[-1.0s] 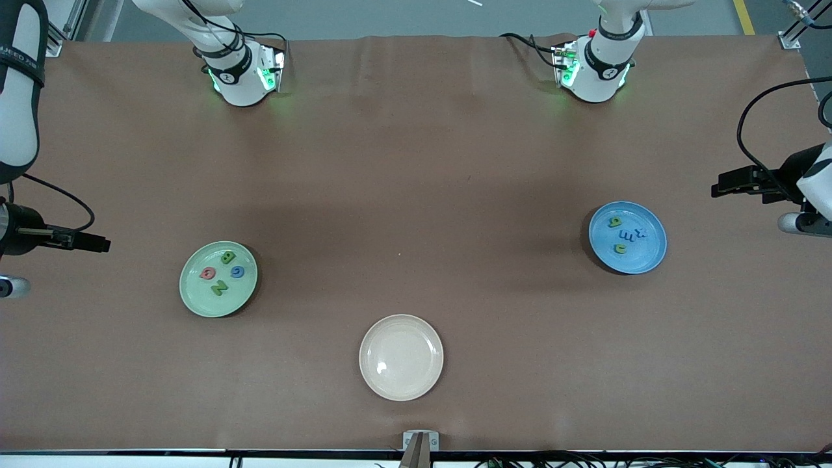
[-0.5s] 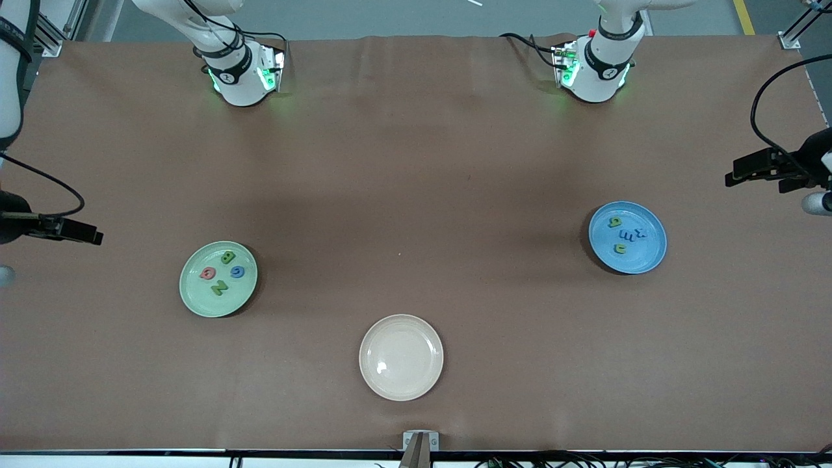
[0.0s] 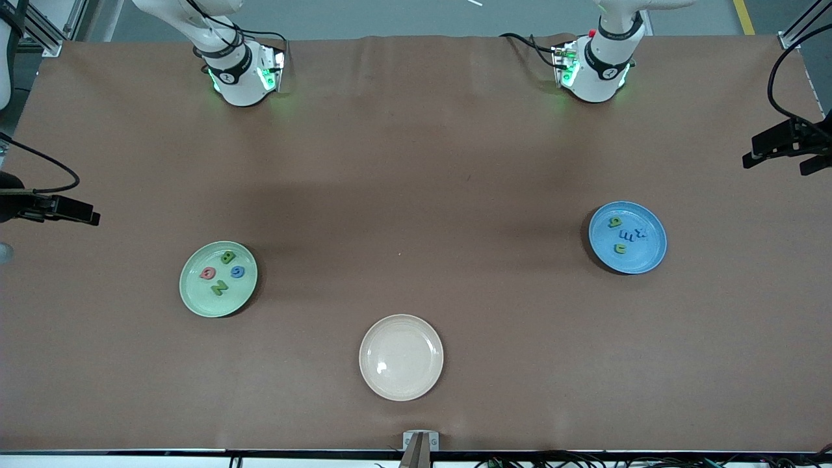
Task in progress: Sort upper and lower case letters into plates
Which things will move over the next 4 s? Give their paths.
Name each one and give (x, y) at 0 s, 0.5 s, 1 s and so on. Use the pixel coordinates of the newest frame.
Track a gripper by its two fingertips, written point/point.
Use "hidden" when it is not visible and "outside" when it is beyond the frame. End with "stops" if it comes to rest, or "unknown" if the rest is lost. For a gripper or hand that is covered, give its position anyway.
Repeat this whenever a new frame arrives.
robot's right gripper: (47, 217)/(97, 220) (33, 187)/(85, 190) (23, 167)/(76, 169) (24, 160)/(77, 162) (30, 157)/(82, 159) (34, 158)/(86, 159) stops

